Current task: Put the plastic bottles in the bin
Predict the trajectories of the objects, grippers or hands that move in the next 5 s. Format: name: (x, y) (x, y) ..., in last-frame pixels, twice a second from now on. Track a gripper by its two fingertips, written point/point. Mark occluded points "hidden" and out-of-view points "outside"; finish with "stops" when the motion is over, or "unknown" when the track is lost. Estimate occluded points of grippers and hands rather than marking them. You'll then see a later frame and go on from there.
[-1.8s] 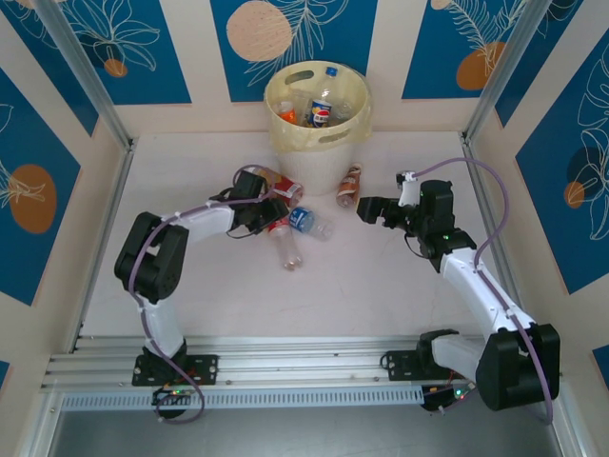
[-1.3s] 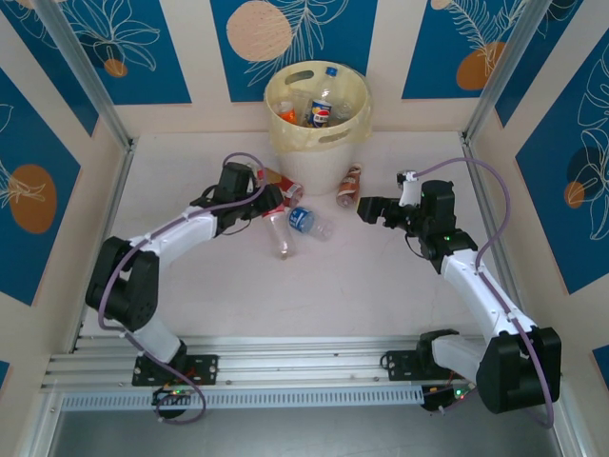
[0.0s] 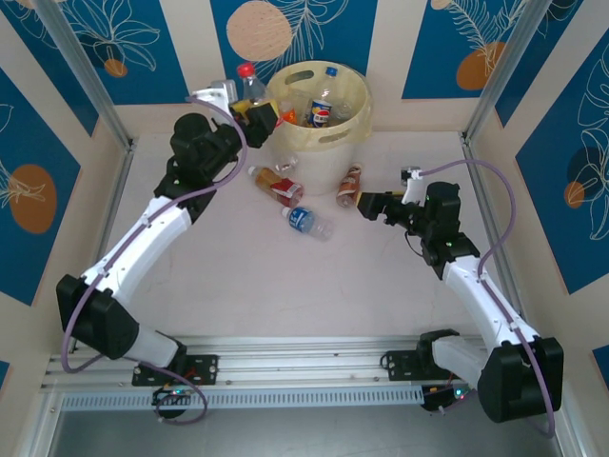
clear bottle with red cap: (269, 120) (283, 86) (297, 65) (297, 85) (298, 106) (298, 118) stops
robot's left gripper: (256, 102)/(272, 102) (270, 45)/(288, 49) (296, 43)/(314, 52) (288, 76)/(320, 85) (289, 80)/(321, 82) (291, 96)/(322, 94) (303, 77)/(331, 81) (277, 75)/(308, 76) (265, 119)/(296, 120) (250, 143)/(281, 139) (234, 163)/(264, 154)
robot's right gripper: (360, 194)/(385, 193) (361, 191)/(385, 191) (361, 193)/(386, 193) (360, 192)/(386, 193) (359, 191)/(385, 193) (358, 192)/(384, 195) (357, 193)/(382, 198) (363, 188)/(389, 199) (351, 189)/(376, 202) (335, 188)/(361, 200) (341, 195)/(358, 202)

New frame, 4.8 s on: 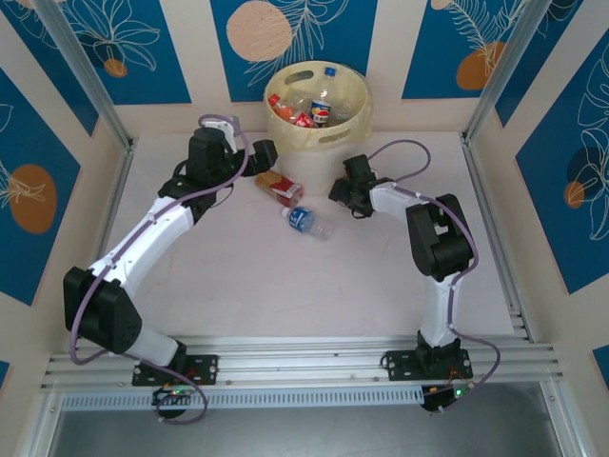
brown coffee bottle: (349, 186) hidden (376, 172) (377, 143) (365, 97) (343, 102) (329, 122) stops
robot's left gripper: (239, 153)/(270, 147) (227, 169)/(256, 158) (226, 172)/(254, 160) (223, 176)/(250, 161) (218, 184)/(242, 166) (216, 186)/(239, 166) (221, 191)/(242, 171) (225, 195)/(245, 173) (230, 199)/(249, 177) stops
robot's right gripper: (338, 194)/(361, 204) (349, 200)/(364, 206) (360, 199)/(375, 204) (370, 170)/(386, 173) (355, 111)/(371, 112) (341, 102)/(369, 113) (350, 113)/(383, 120) (334, 177)/(363, 166) (316, 229)/(338, 208) (306, 244)/(321, 219) (305, 241)/(318, 219)

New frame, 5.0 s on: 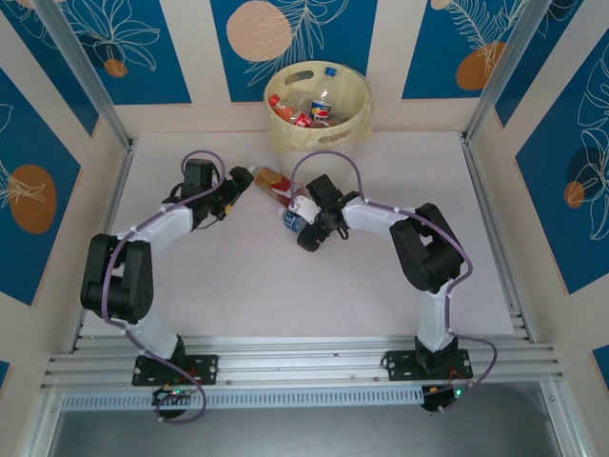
water bottle with blue label and white cap: (302, 225) (304, 224) (310, 209) (317, 195) (335, 168) (337, 89) (330, 67) (320, 83) (309, 100) stops
robot's left gripper: (232, 202)/(250, 180) (233, 204)/(250, 181) (236, 204)/(252, 180) (247, 209)/(266, 187) (243, 211)/(262, 190) (240, 211)/(259, 189) (235, 213)/(254, 191) (237, 213)/(256, 192) (241, 210)/(264, 191) (255, 199)/(280, 182) (262, 198)/(284, 179)
robot's right gripper: (305, 241)/(318, 219) (307, 238)/(317, 222) (311, 232)/(322, 216) (317, 214)/(331, 199) (328, 186)/(344, 173) (325, 110)/(342, 99) (313, 79)/(333, 81) (299, 75)/(324, 82) (295, 87)/(322, 89) (314, 130)/(345, 126) (355, 167)/(389, 164)

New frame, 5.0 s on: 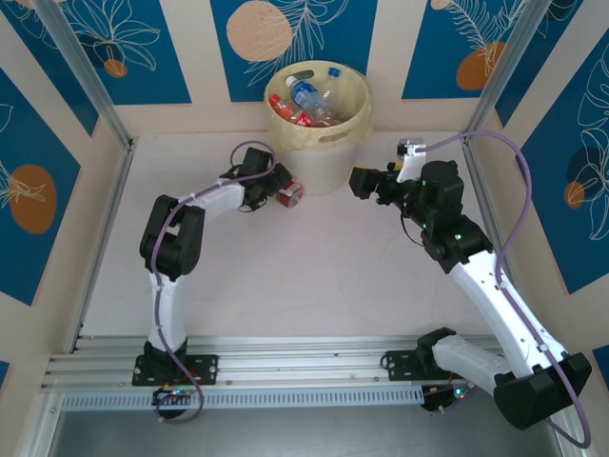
red and gold tea bottle: (278, 186) (264, 193) (256, 194) (256, 194) (252, 188) (255, 163) (273, 117) (291, 71) (308, 60) (324, 73) (340, 86)
robot's left gripper: (261, 198)/(284, 179) (238, 211)/(262, 194) (240, 196)/(270, 190) (240, 200)/(269, 200) (243, 201)/(258, 202) (233, 179)/(246, 178) (238, 136)/(251, 134) (269, 79)/(282, 78) (323, 76)/(334, 76) (329, 101)/(354, 92) (327, 102)/(352, 93)
robot's right gripper: (355, 167)/(388, 164) (361, 172)/(396, 172) (364, 172)/(398, 172) (364, 172)/(399, 174) (366, 171)/(401, 173) (367, 173)/(403, 175) (370, 176)/(406, 178) (375, 173)/(410, 176) (379, 171)/(414, 176) (382, 171)/(417, 177) (379, 168)/(412, 173)

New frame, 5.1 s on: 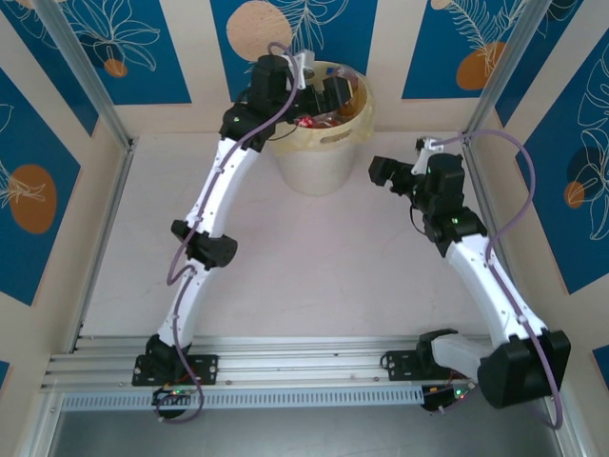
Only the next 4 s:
red and gold tea bottle: (344, 89) (342, 92) (341, 95) (342, 99) (344, 103) stops
robot's left gripper: (323, 98)/(349, 89) (289, 111)/(320, 106) (263, 136)/(295, 132) (211, 165)/(241, 152) (188, 178)/(217, 161) (145, 217)/(176, 196) (139, 233)/(172, 217) (171, 225)/(203, 223) (175, 222)/(208, 220)
robot's right gripper: (377, 160)/(409, 166) (364, 105)/(393, 113) (345, 68)/(376, 75) (337, 86)/(370, 90) (334, 101)/(369, 96) (381, 135)/(420, 133) (414, 193)/(448, 203) (404, 208)/(435, 217) (396, 216)/(427, 220)

